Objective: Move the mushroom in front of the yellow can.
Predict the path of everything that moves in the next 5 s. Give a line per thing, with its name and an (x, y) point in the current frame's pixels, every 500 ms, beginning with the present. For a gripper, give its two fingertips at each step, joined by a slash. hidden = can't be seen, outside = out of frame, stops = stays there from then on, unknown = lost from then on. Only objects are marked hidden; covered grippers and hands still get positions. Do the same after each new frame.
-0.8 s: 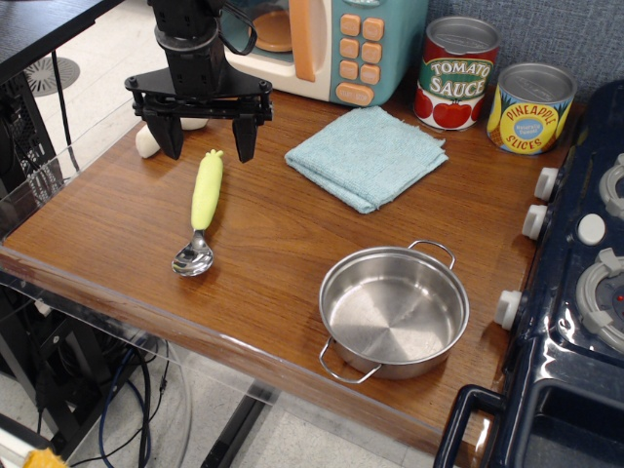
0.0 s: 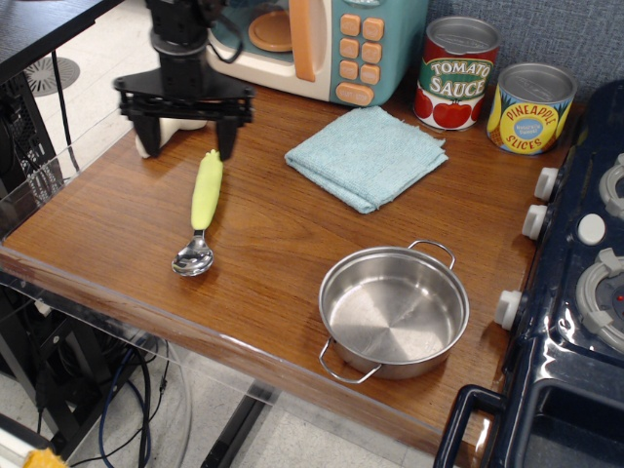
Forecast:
white and brown toy mushroom: (179, 116) (181, 113) (183, 109) (184, 106) (183, 94) (201, 68) (288, 91) (377, 148) (466, 205) stops
black robot gripper: (152, 157)/(225, 160) (151, 152)/(210, 155) (151, 147)/(194, 150) (151, 142)/(180, 146) (154, 130)/(175, 133) (170, 105)/(193, 109) (255, 127)/(279, 131) (339, 185)/(362, 191) (422, 244)/(446, 252) (406, 230)/(462, 248) (390, 189)/(463, 206)

